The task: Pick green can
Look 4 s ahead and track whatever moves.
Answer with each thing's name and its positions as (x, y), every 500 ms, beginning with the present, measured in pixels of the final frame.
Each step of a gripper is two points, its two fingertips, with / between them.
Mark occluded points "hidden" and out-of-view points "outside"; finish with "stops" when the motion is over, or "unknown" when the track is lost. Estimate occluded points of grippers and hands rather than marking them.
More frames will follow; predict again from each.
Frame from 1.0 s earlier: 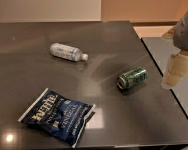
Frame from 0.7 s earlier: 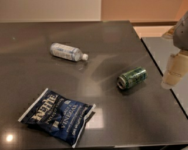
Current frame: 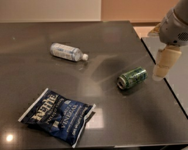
green soda can: (132, 78) (132, 78) (132, 78) (132, 78) (132, 78) (132, 78) (133, 77) (134, 76) (135, 74)
robot gripper: (149, 35)/(157, 79) (140, 38)/(153, 80) (133, 45)/(151, 85) (128, 51)/(150, 88) (123, 54)/(149, 90) (122, 59)/(144, 90) (123, 63)/(141, 88) (125, 65)/(139, 84) (128, 68)/(136, 81)

